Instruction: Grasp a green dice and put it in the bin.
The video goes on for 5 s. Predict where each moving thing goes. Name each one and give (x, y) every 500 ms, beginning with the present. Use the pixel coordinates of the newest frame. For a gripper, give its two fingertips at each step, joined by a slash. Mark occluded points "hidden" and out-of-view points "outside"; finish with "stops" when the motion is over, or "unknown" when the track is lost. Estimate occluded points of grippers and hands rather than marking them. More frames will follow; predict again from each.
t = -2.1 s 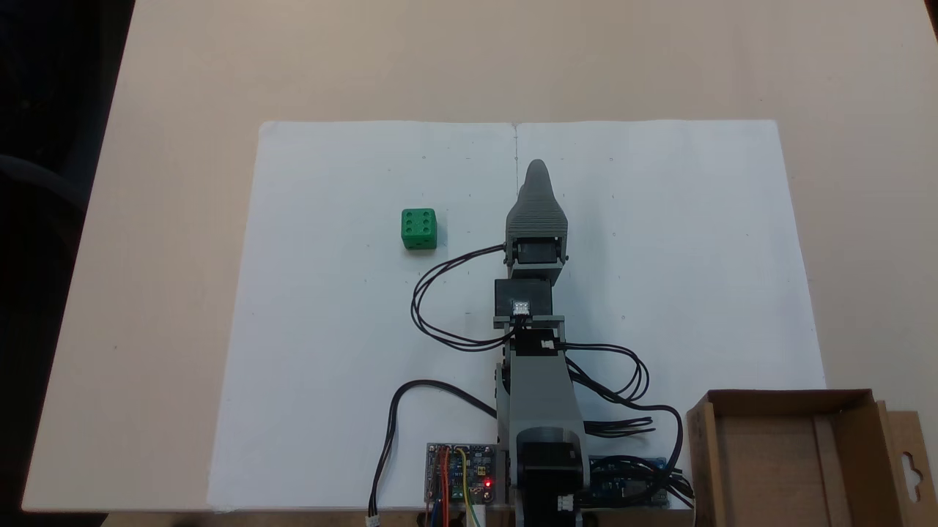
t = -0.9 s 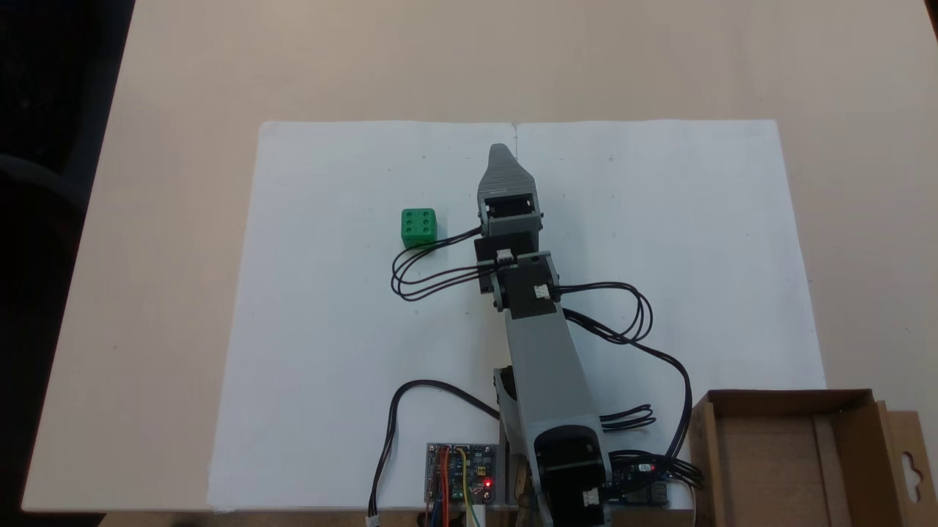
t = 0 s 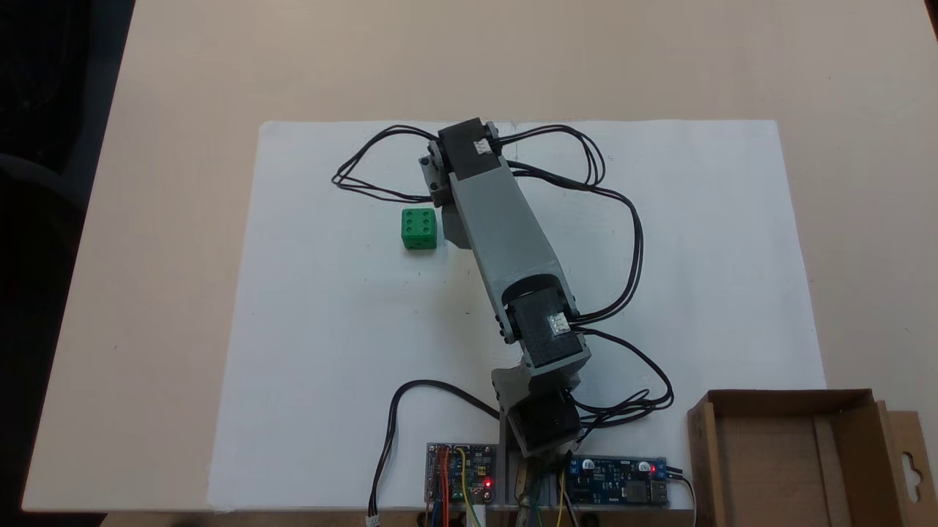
gripper: (479, 194)/(471, 236) (459, 189)/(450, 231) (437, 185)/(428, 227) (426, 200)/(419, 241) (427, 205)/(419, 244) (431, 213)/(423, 251) (433, 219)/(425, 256) (433, 222)/(425, 257) (432, 231)/(426, 260) (432, 239)/(426, 260) (451, 209)/(442, 229)

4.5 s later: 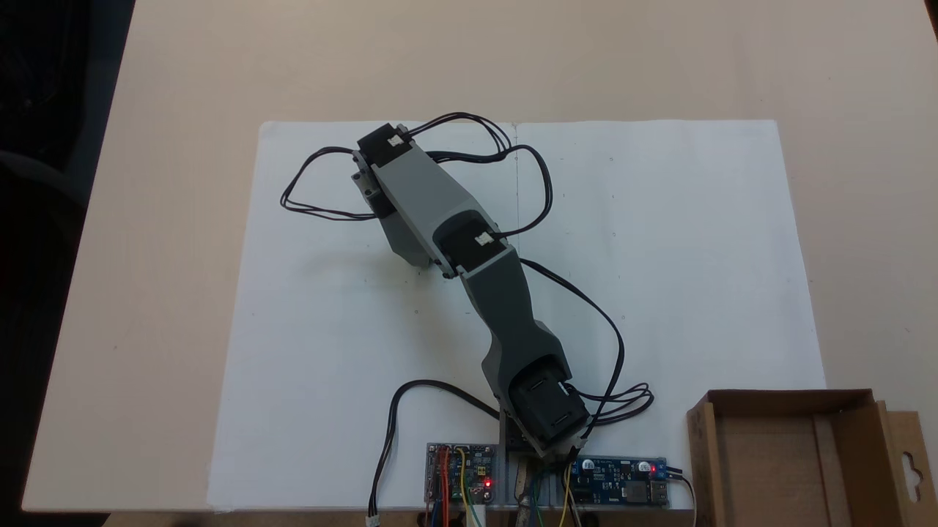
gripper: (432, 239)/(426, 260) (451, 209)/(442, 229) (593, 131)/(573, 148) (759, 197)/(733, 214) (848, 372)/(813, 378) (819, 441)/(787, 444) (850, 442)/(786, 448) (872, 219)/(804, 253) (596, 43)/(572, 103) (544, 135)/(529, 191) (539, 158)/(531, 208)

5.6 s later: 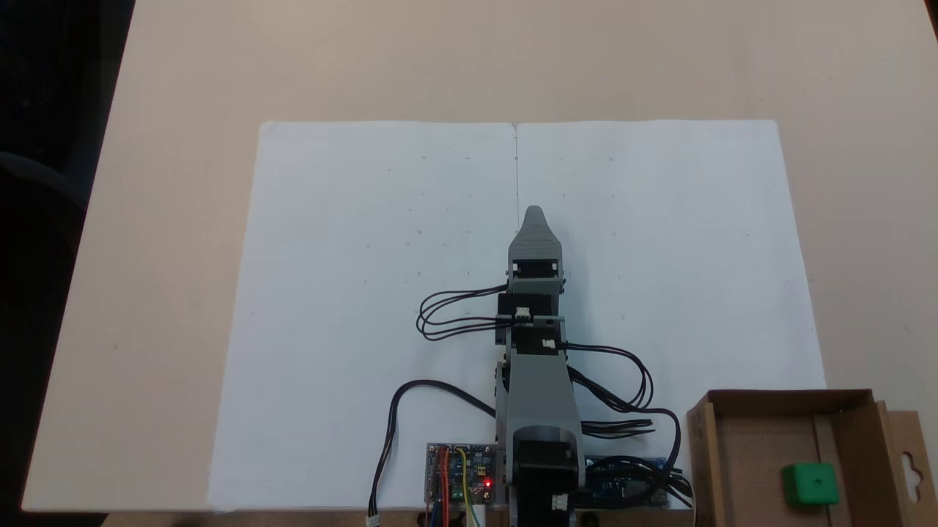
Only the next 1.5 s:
gripper: (535, 214)/(530, 257) (539, 186)/(534, 222) (543, 172)/(536, 201) (542, 172)/(536, 201)

